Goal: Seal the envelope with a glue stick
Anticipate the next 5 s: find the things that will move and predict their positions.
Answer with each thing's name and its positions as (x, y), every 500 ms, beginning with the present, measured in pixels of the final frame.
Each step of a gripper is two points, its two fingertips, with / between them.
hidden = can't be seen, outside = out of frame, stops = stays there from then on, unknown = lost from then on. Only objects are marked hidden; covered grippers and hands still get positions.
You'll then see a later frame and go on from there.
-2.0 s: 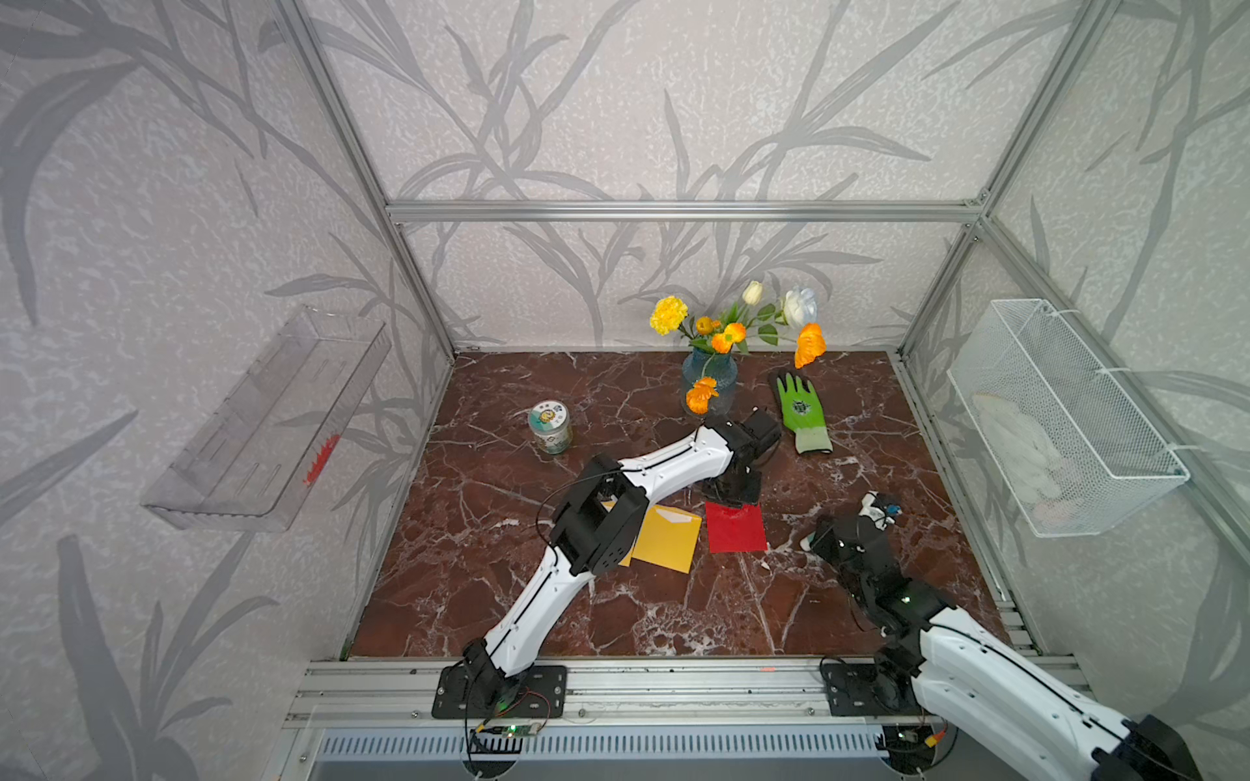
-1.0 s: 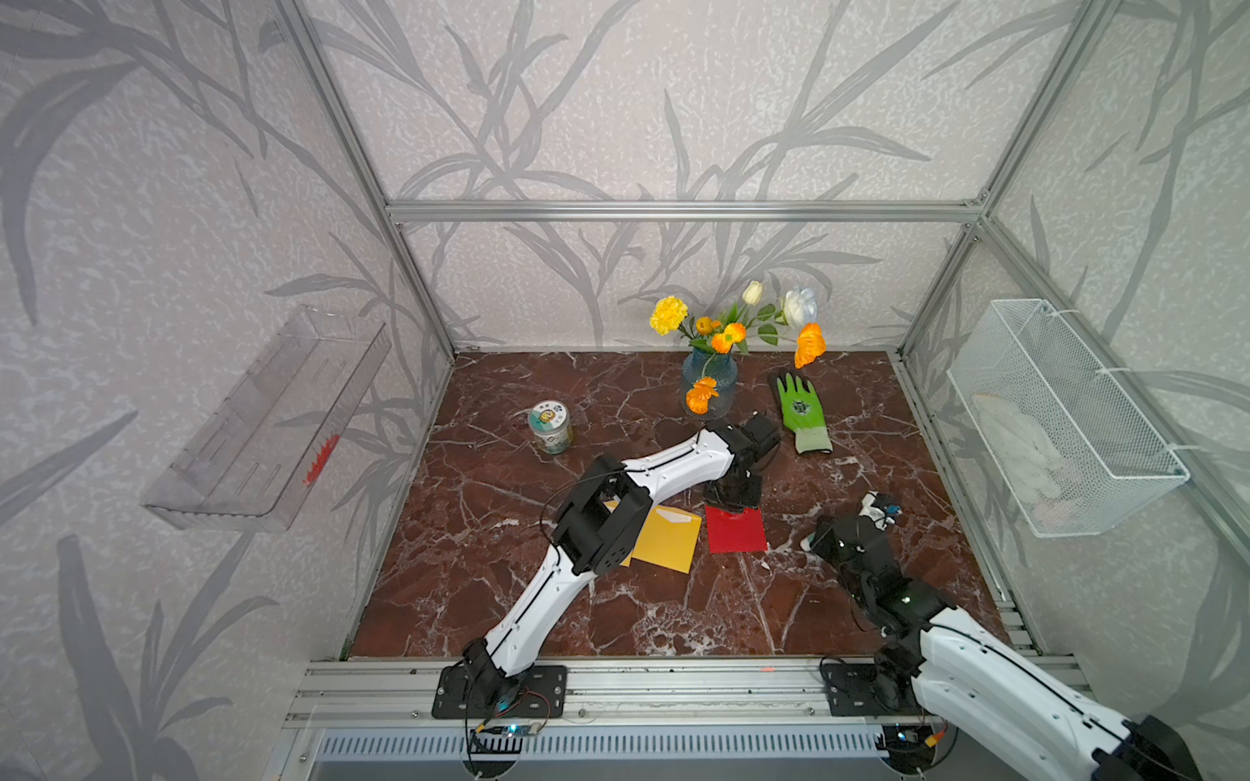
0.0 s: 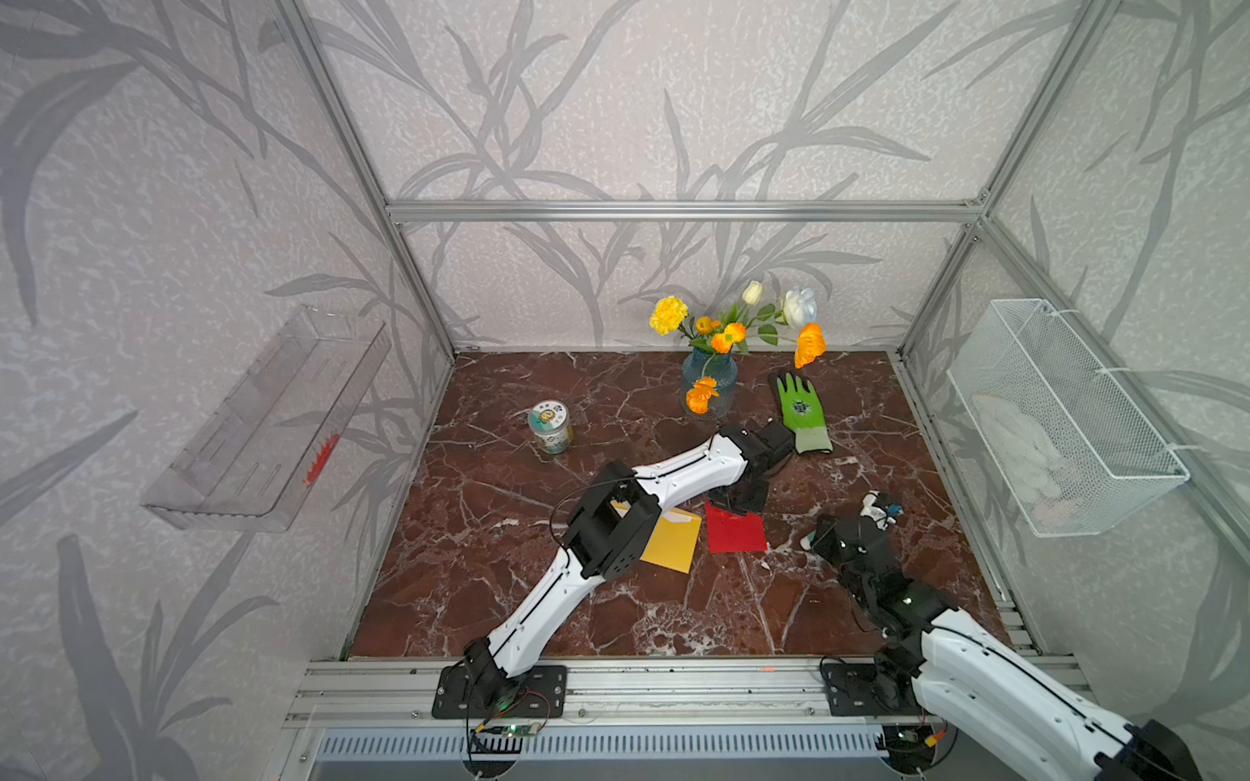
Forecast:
glue stick: (810, 541) (813, 536) (816, 536) (816, 537) (814, 538) (805, 536) (765, 516) (693, 516) (668, 514) hidden hidden
robot's left gripper: (734, 511)/(736, 511) (735, 513)/(738, 514) (738, 512)/(744, 513) (735, 500)/(742, 501) (735, 502)/(748, 503) (739, 489)/(754, 489) (664, 477)/(677, 475) (638, 513)/(643, 512) (655, 523)/(656, 523) stops
robot's right gripper: (822, 518)/(830, 524) (825, 513)/(833, 519) (828, 514)/(836, 521) (828, 516)/(836, 523) (826, 518)/(835, 524) (815, 514)/(823, 520) (760, 493)/(769, 494) (673, 500)/(682, 495) (659, 501)/(669, 497) stops

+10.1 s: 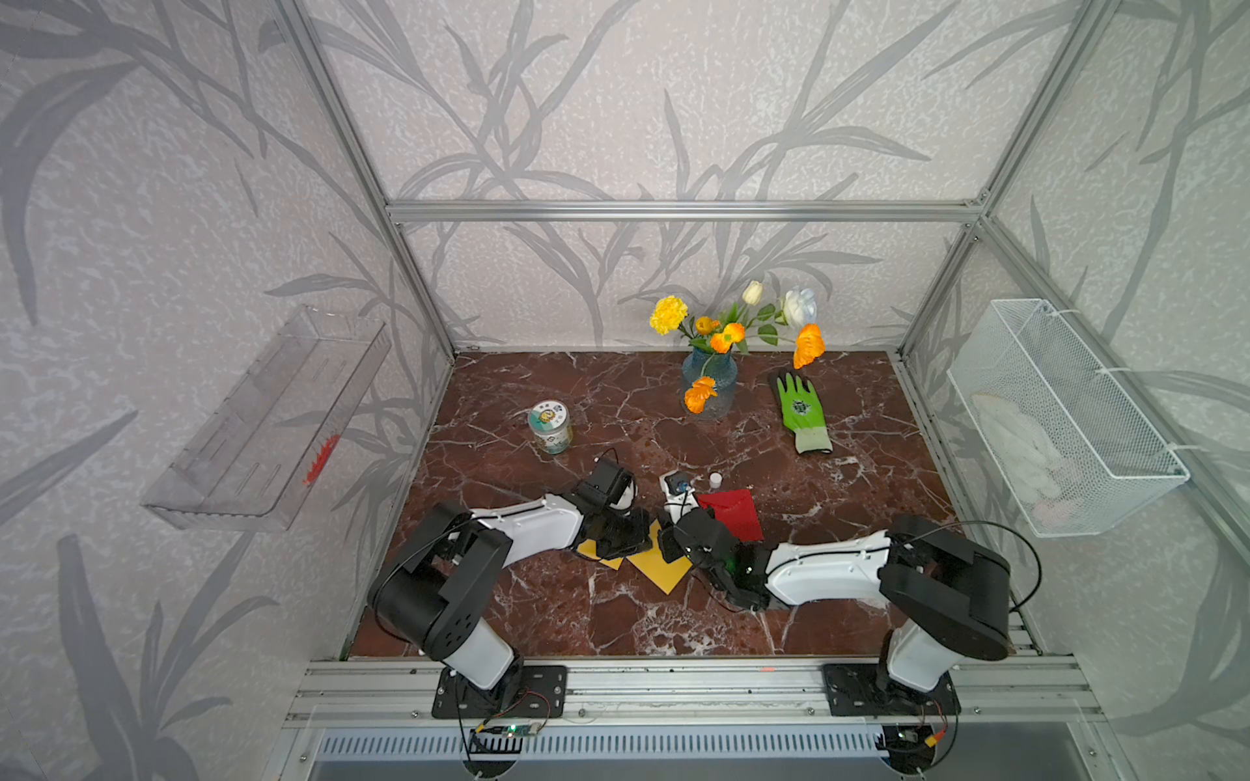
glue stick: hidden hidden hidden hidden hidden hidden (682, 521) (726, 515) (738, 521) stops
robot's left gripper: (649, 547)/(650, 547) (650, 547)/(650, 547) (650, 546)/(651, 546) (651, 546)/(651, 546) (651, 546)/(651, 546) (651, 546)/(652, 546) (651, 545)/(652, 545) (649, 536)/(655, 534) (676, 491)/(680, 489) (678, 524)/(680, 523) (671, 536)/(673, 535)
robot's right gripper: (655, 510)/(665, 505) (660, 519)/(669, 515) (668, 516)/(678, 511) (664, 511)/(674, 507) (666, 522)/(676, 518) (673, 519)/(684, 515) (675, 505)/(685, 501) (723, 493)/(733, 491) (733, 499)/(744, 497) stops

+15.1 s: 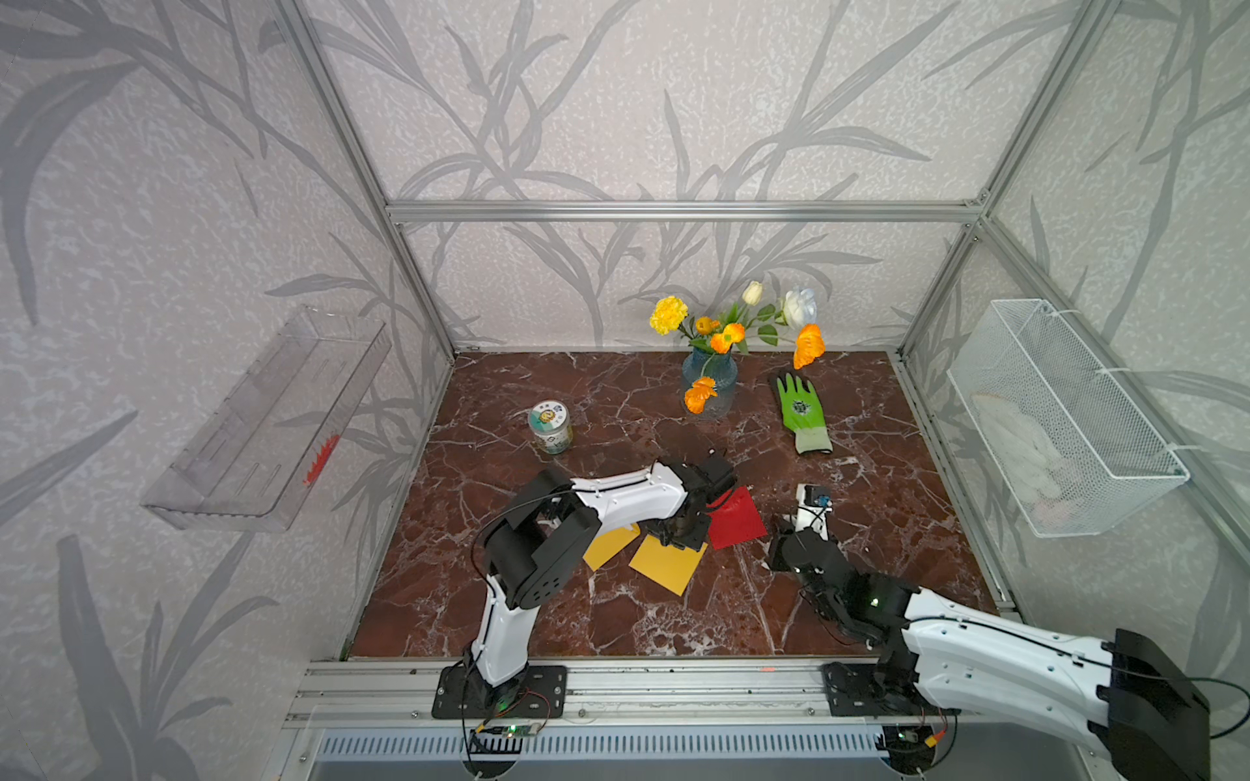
glue stick: hidden hidden (768, 535) (723, 521) (646, 513) hidden hidden hidden hidden hidden hidden
robot's left gripper: (675, 546)/(677, 547) (678, 542)/(681, 543) (687, 523)/(693, 524) (615, 502)/(621, 501) (580, 521)/(583, 519) (591, 522)/(592, 521) stops
robot's right gripper: (774, 518)/(785, 518) (777, 515)/(788, 515) (771, 513)/(782, 513) (731, 504)/(742, 501) (626, 494)/(636, 488) (592, 494)/(601, 489) (593, 495)/(602, 491) (599, 492)/(608, 487) (602, 490)/(612, 486) (609, 497)/(619, 493) (615, 494)/(625, 489)

